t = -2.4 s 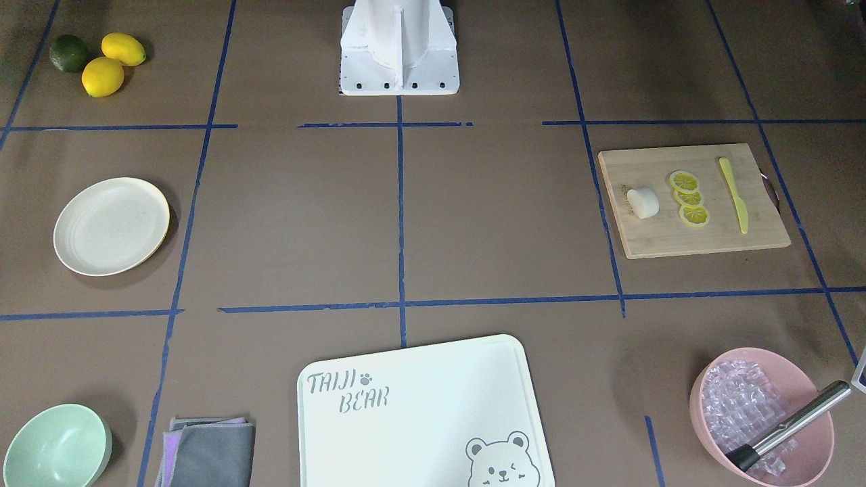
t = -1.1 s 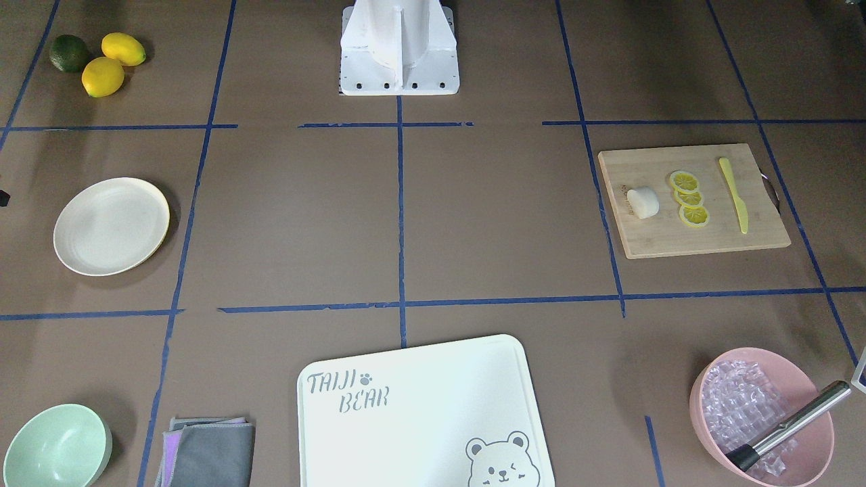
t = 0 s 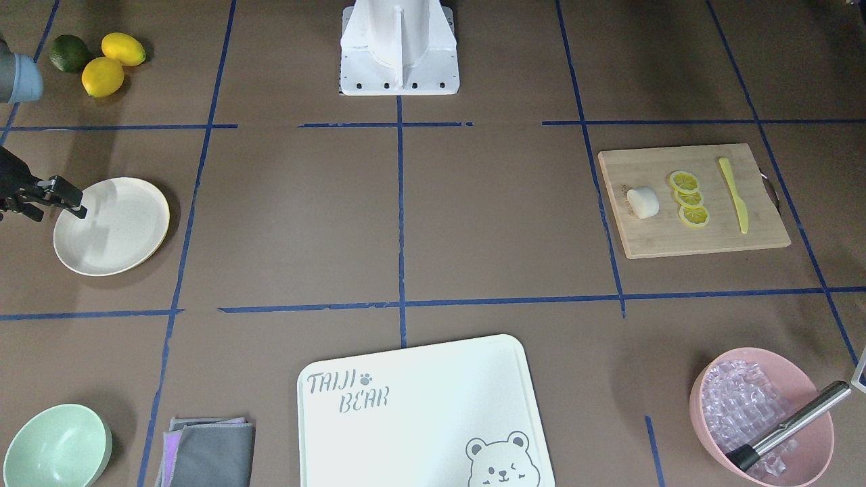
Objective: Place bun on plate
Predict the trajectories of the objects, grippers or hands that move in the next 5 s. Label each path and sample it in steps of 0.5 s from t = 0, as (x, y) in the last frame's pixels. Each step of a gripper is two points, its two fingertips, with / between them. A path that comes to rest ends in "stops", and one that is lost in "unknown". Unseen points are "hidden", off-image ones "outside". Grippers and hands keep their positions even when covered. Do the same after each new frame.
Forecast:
round white plate: (111, 226) (116, 226) (160, 217) (269, 227) (358, 227) (389, 222) (409, 219) stops
robot's right gripper: (83, 215)/(42, 218) (76, 220)/(63, 221) (106, 216)/(103, 217) (215, 229)/(213, 229) (315, 227)/(312, 227) (350, 223)/(348, 224) (365, 213)/(360, 213) (375, 216)/(341, 218) (272, 253)/(216, 259) (65, 261)/outside outside

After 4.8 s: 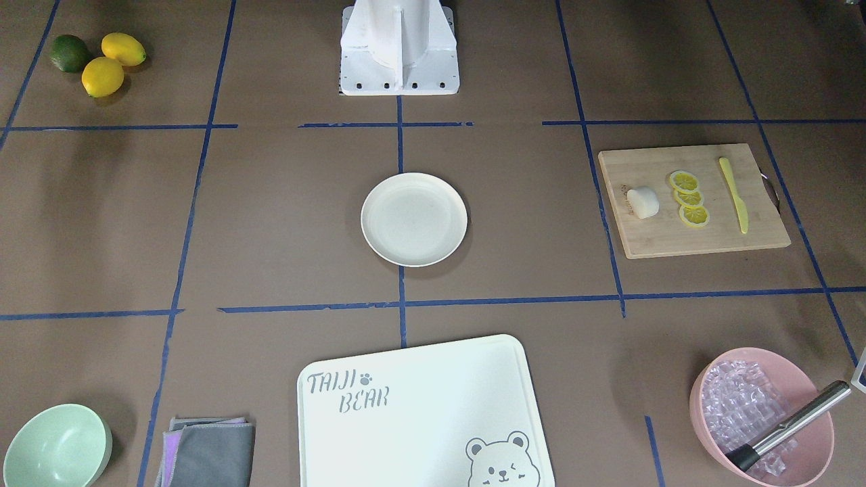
small white bun: (643, 203) (643, 203) (643, 203) (643, 203) (643, 203) (643, 203) (637, 202) (628, 199) (573, 201) (484, 209) (432, 214)
robot's left gripper: outside outside/(861, 178) (820, 199)/(773, 194) (721, 197)/(679, 197) (676, 189)/(638, 197) (668, 194)/(633, 203) (651, 198)/(625, 204) (634, 197)/(621, 200) (572, 196)/(558, 199) (484, 204)/(469, 207) (433, 210)/(415, 212)

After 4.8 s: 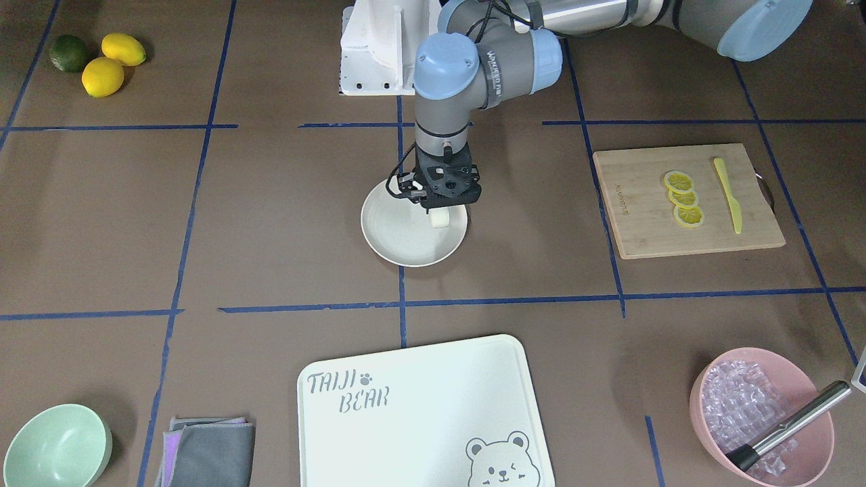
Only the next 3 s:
small white bun: (438, 212) (426, 215) stops
robot's left gripper: (447, 210)/(431, 212) (437, 208)/(404, 211) (446, 204)/(399, 207) (503, 200)/(453, 197) (665, 202)/(608, 191) outside/(818, 180) outside

